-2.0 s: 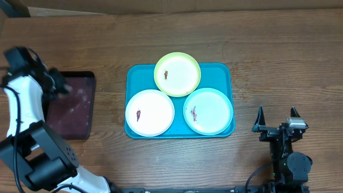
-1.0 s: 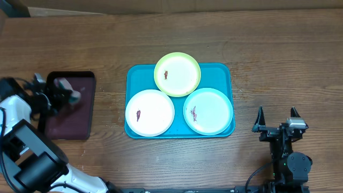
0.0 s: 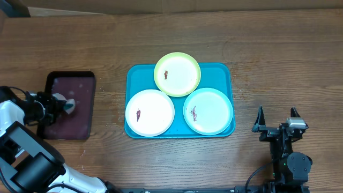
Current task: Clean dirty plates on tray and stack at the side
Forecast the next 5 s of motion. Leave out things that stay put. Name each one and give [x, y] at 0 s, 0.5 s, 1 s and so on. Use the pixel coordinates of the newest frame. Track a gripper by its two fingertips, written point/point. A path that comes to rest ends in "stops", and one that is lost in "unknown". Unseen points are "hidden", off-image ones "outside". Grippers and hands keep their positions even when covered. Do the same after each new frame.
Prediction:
green and pink sponge: [65, 103] [46, 70] [72, 88] [59, 74] [65, 84] [47, 79] [48, 84] [60, 88] [60, 91] [48, 45] [125, 75]
robot's left gripper: [67, 104]/[67, 103] [48, 70]/[48, 70] [73, 87]/[73, 86] [58, 68]/[58, 68] [57, 82]/[57, 82] [72, 98]/[72, 97] [40, 76]/[40, 76] [49, 91]/[49, 91] [57, 87]/[57, 87] [42, 38]/[42, 38] [128, 75]/[128, 75]

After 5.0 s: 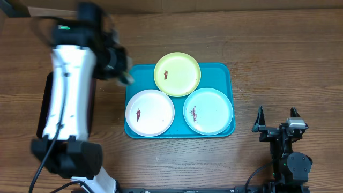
green and pink sponge: [125, 75] [139, 92] [152, 109] [155, 113] [156, 110] stops
robot's left gripper: [128, 75]/[128, 75] [156, 106]/[156, 106] [155, 111]/[155, 111] [156, 111]/[156, 111] [148, 113]/[166, 110] [137, 99]/[152, 96] [124, 100]/[138, 96] [126, 101]/[140, 97] [126, 100]/[140, 96] [126, 100]/[140, 96] [134, 99]/[148, 96]
robot's right gripper: [261, 107]/[291, 108] [261, 107]/[291, 108] [255, 108]/[284, 107] [242, 117]/[262, 105] [238, 86]/[263, 89] [208, 65]/[233, 65] [197, 69]/[210, 70] [174, 99]/[182, 97] [173, 104]/[181, 102] [171, 104]/[178, 103] [174, 106]/[176, 105]

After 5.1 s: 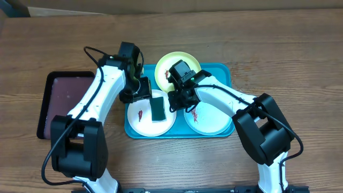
green and pink sponge: [158, 109] [158, 109] [158, 109] [153, 109] [143, 110] [132, 110] [138, 101] [140, 113] [126, 106] [115, 91] [107, 88]
white plate: [152, 113] [152, 113] [152, 113] [151, 112] [149, 112] [148, 111] [151, 110] [151, 111] [151, 111] [153, 105] [153, 88]
robot's left gripper: [136, 100]/[150, 97] [150, 107]/[163, 104] [150, 108]/[163, 106] [157, 108]/[157, 108] [141, 111]/[141, 111] [126, 107]/[126, 107] [140, 94]/[141, 94] [144, 108]/[144, 108] [111, 97]/[111, 97] [111, 84]/[112, 84] [102, 84]/[102, 84]
robot's right gripper: [174, 106]/[176, 106] [174, 106]/[176, 105] [174, 106]/[176, 105] [174, 106]/[176, 105] [174, 107]/[175, 106] [172, 107]/[174, 107] [174, 107]/[175, 107] [174, 107]/[176, 106] [174, 106]/[174, 106] [176, 98]/[176, 98] [184, 78]/[184, 78]

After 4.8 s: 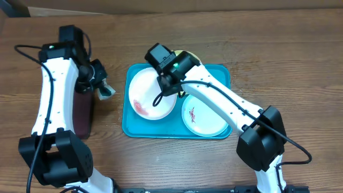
green and pink sponge: [106, 90] [109, 86] [109, 86] [109, 87] [112, 87] [113, 86] [116, 85] [118, 85] [121, 84] [123, 84] [128, 85]
white plate: [153, 94] [152, 79] [152, 77] [159, 74] [196, 59] [243, 66] [261, 72] stops
yellow-green plate: [181, 72] [181, 72] [181, 72] [181, 72] [181, 72] [181, 72] [181, 72] [181, 72] [181, 72] [181, 72] [173, 75]
robot's left gripper: [101, 85]/[101, 85] [105, 83]/[105, 83] [105, 83]/[105, 83] [105, 83]/[106, 83] [109, 83]/[109, 83] [109, 82]/[110, 82] [114, 82]/[114, 82] [114, 81]/[114, 81] [117, 81]/[117, 81] [121, 81]/[121, 81] [124, 81]/[124, 81]
robot's right gripper: [177, 84]/[177, 84] [178, 73]/[178, 73] [168, 72]/[168, 72] [178, 77]/[178, 77] [224, 64]/[224, 64] [270, 75]/[270, 75] [275, 83]/[283, 90] [222, 71]/[238, 81] [192, 72]/[212, 72] [197, 69]/[207, 70] [199, 73]/[199, 73]

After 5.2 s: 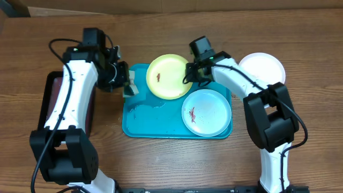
green and pink sponge: [130, 85] [145, 87] [154, 96] [153, 100] [133, 99] [143, 99] [155, 98] [144, 92] [134, 85] stops
yellow-green plate: [170, 77] [156, 95] [153, 99] [153, 101] [151, 101] [151, 102] [154, 101] [163, 87] [171, 73] [179, 61] [187, 50]
robot's left gripper: [128, 82]/[129, 82] [142, 83]/[143, 83] [151, 92]/[151, 92] [149, 98]/[149, 98] [127, 98]/[127, 98] [146, 82]/[146, 82] [150, 98]/[150, 98] [115, 89]/[115, 89] [125, 76]/[126, 75] [132, 79]/[132, 79] [133, 79]/[133, 79]
robot's right gripper: [191, 77]/[191, 77] [178, 95]/[178, 95] [176, 98]/[176, 98] [176, 99]/[176, 99] [174, 100]/[174, 100] [176, 100]/[176, 100] [176, 100]/[176, 100] [177, 99]/[177, 99] [191, 73]/[191, 73] [212, 41]/[212, 41] [205, 40]/[205, 40]

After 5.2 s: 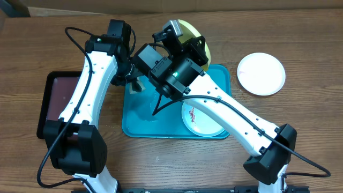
yellow-green plate: [190, 46] [221, 46] [268, 54] [262, 73] stops
light blue plate: [206, 113] [206, 113] [206, 113] [206, 113] [206, 113] [206, 113] [204, 113] [191, 113] [185, 113] [181, 110] [177, 105]
robot's left gripper: [133, 79]/[133, 79] [135, 79]/[135, 79] [135, 78]/[135, 78] [135, 78]/[135, 78] [135, 77]/[136, 77] [136, 77]/[137, 77] [137, 77]/[137, 77] [137, 77]/[137, 77] [137, 77]/[137, 77] [138, 76]/[138, 76] [140, 76]/[141, 76]
robot's right gripper: [205, 41]/[205, 41] [252, 52]/[252, 52] [287, 70]/[287, 70] [273, 75]/[291, 91] [226, 85]/[248, 90] [210, 103]/[232, 95] [211, 105]/[227, 99] [205, 104]/[216, 101] [199, 100]/[213, 100] [203, 110]/[210, 110] [196, 101]/[196, 101]

